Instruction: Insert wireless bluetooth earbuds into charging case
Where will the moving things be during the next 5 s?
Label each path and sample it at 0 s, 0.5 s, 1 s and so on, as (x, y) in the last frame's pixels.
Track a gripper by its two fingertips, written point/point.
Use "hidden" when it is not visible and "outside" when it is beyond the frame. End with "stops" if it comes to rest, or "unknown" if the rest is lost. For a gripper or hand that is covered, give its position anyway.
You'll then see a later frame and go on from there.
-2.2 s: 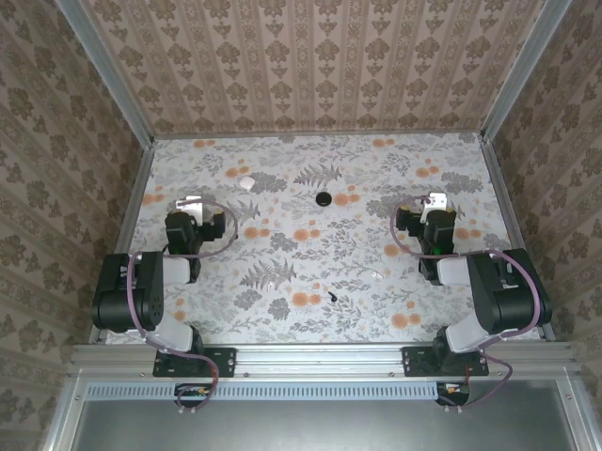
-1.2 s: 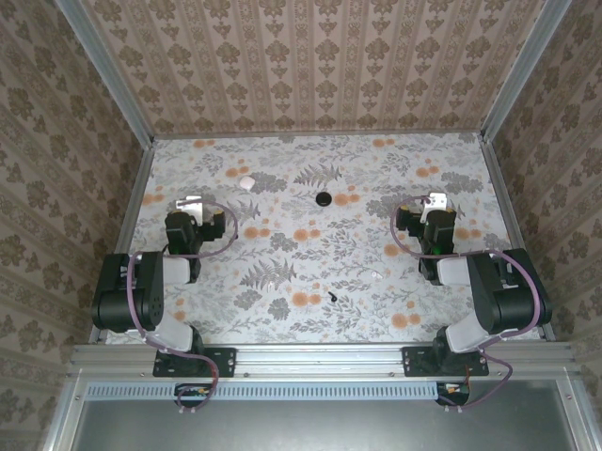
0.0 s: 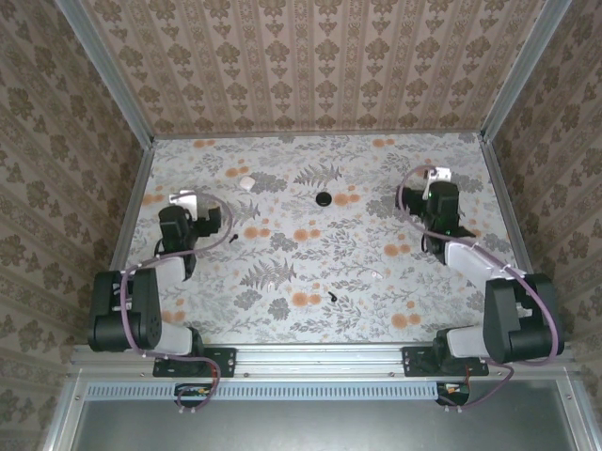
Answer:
black round charging case: (324, 199) (324, 199) (324, 199) hidden hidden hidden hidden hidden hidden hidden (309, 250)
robot's left gripper: (179, 208)/(211, 206) (199, 193)/(230, 190) (237, 221)/(265, 219) (240, 224)/(267, 222) (241, 228)/(267, 225) (245, 235)/(266, 235) (257, 241)/(277, 250) (282, 245)/(294, 276) (304, 235)/(307, 264) (315, 240)/(316, 264) (319, 247)/(319, 261)
robot's right gripper: (406, 184)/(440, 187) (329, 187)/(359, 177) (314, 198)/(342, 185) (313, 201)/(334, 190) (316, 202)/(330, 194) (322, 220)/(332, 212) (324, 248)/(334, 241) (322, 261)/(331, 254) (311, 255)/(317, 249) (313, 260)/(319, 254) (309, 259)/(315, 253)

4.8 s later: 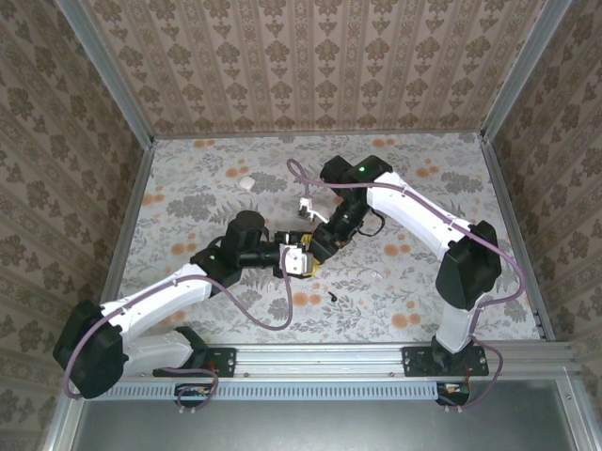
black round charging case: (310, 252) (307, 248) (295, 223) (295, 203) (298, 197) (300, 200) (298, 206) hidden (300, 203) stops
robot's left gripper: (320, 242)/(319, 263) (316, 247)/(316, 255) (296, 218)/(299, 225) (294, 194)/(297, 197) (307, 199)/(308, 202) (306, 199)/(307, 203) (303, 208)/(306, 215) (308, 200)/(311, 206) (309, 200)/(312, 207) (308, 199)/(311, 205) (296, 191)/(306, 208)
robot's right gripper: (311, 260)/(317, 255) (306, 256)/(313, 249) (323, 223)/(330, 213) (315, 209)/(320, 200) (310, 203)/(313, 196) (308, 201)/(309, 196) (302, 198)/(312, 196) (292, 200)/(299, 203) (295, 190)/(302, 195) (292, 192)/(298, 197) (297, 193)/(304, 198)

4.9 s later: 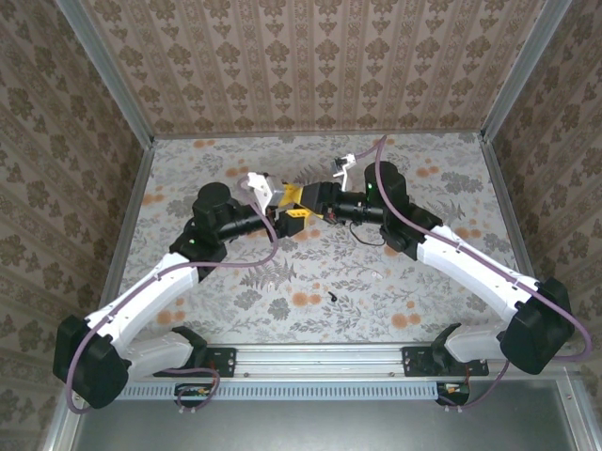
black round charging case: (301, 204) (312, 201) (313, 204) (313, 202) (313, 202) (311, 201) (301, 196) (294, 192) (294, 192) (297, 198) (296, 216)
robot's left gripper: (302, 192)/(312, 209) (291, 201)/(300, 217) (311, 203)/(316, 215) (313, 200)/(318, 211) (313, 198)/(319, 212) (315, 202)/(317, 206) (299, 199)/(300, 200) (296, 196)/(297, 197) (296, 197)/(296, 198) (296, 200)/(297, 202) (298, 218)/(299, 221)
robot's right gripper: (294, 194)/(300, 199) (302, 188)/(310, 194) (303, 192)/(311, 197) (303, 192)/(312, 197) (303, 192)/(312, 196) (302, 192)/(311, 197) (315, 187)/(326, 189) (301, 192)/(311, 194) (298, 185)/(307, 188) (302, 180)/(311, 185) (331, 199)/(343, 202)

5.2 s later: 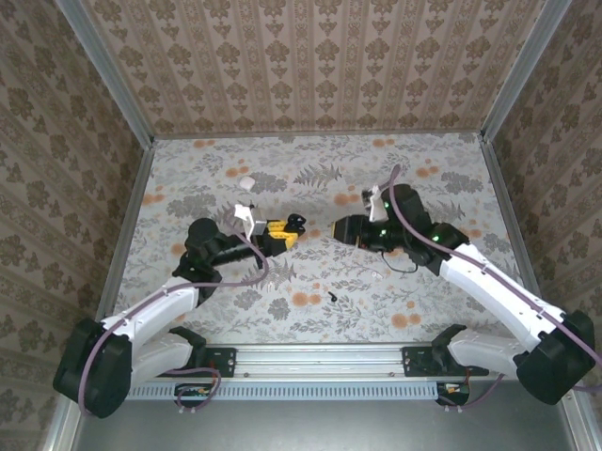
black round charging case: (295, 225) (265, 221) (238, 224) (223, 223) (212, 222) (202, 224) (204, 224) (205, 225) (231, 228) (270, 240) (269, 240)
robot's left gripper: (295, 229)/(296, 232) (263, 226)/(265, 228) (235, 229)/(238, 231) (226, 227)/(229, 229) (208, 226)/(211, 228) (204, 229)/(208, 230) (204, 230)/(208, 231) (206, 231)/(210, 232) (232, 234)/(235, 235) (270, 244)/(272, 246) (269, 243)/(271, 245)
robot's right gripper: (331, 228)/(343, 231) (308, 275)/(318, 276) (272, 252)/(280, 253) (237, 241)/(248, 241) (232, 233)/(243, 234) (230, 232)/(242, 233) (231, 233)/(240, 233) (246, 234)/(250, 234) (295, 237)/(299, 237) (319, 249)/(324, 248) (316, 245)/(328, 242)

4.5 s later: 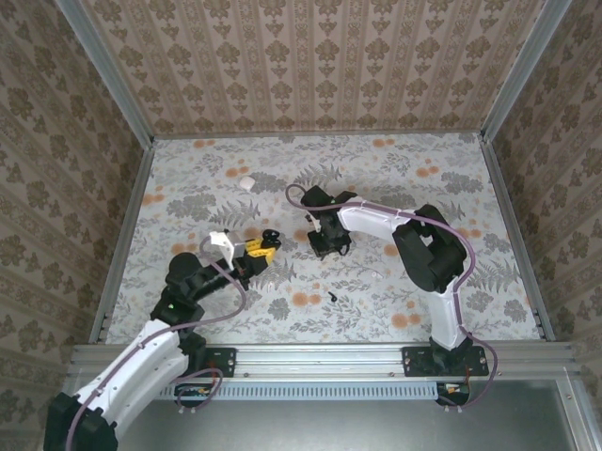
black round charging case: (270, 240) (269, 240) (268, 240) (268, 239) (267, 238) (275, 234) (284, 229) (289, 228) (294, 227) (298, 226) (299, 225)
robot's left gripper: (270, 244)/(272, 246) (269, 243)/(271, 245) (269, 244)/(271, 247) (268, 244)/(270, 247) (267, 243)/(269, 246) (271, 244)/(273, 247) (283, 233)/(284, 236) (298, 226)/(299, 228) (300, 229)/(301, 232) (304, 231)/(304, 234) (304, 231)/(305, 235)
robot's right gripper: (320, 250)/(324, 248) (316, 245)/(328, 242) (319, 247)/(330, 247) (319, 252)/(329, 252) (323, 252)/(328, 252) (322, 233)/(326, 232) (328, 213)/(331, 212) (316, 204)/(319, 201) (302, 214)/(304, 211) stops

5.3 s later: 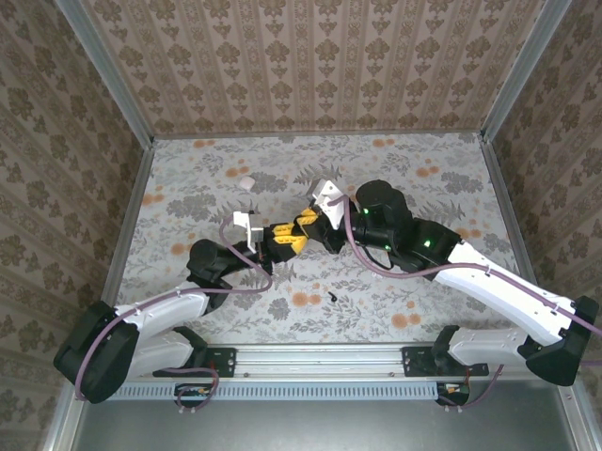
black round charging case: (299, 225) (299, 225) (300, 224) (301, 223) (302, 222) (303, 225) (303, 228) (302, 231) (295, 235) stops
robot's left gripper: (304, 231)/(305, 235) (305, 231)/(305, 234) (305, 231)/(306, 234) (305, 230)/(306, 233) (305, 228)/(306, 231) (306, 228)/(306, 231) (308, 230)/(309, 233) (303, 235)/(304, 238) (295, 241)/(296, 244) stops
robot's right gripper: (298, 217)/(301, 213) (298, 218)/(300, 214) (296, 223)/(299, 218) (292, 229)/(299, 215) (288, 223)/(303, 203) (304, 205)/(319, 193) (326, 217)/(342, 214) (345, 267)/(357, 268) (323, 297)/(330, 297) (319, 300)/(323, 299) (329, 299)/(331, 298)

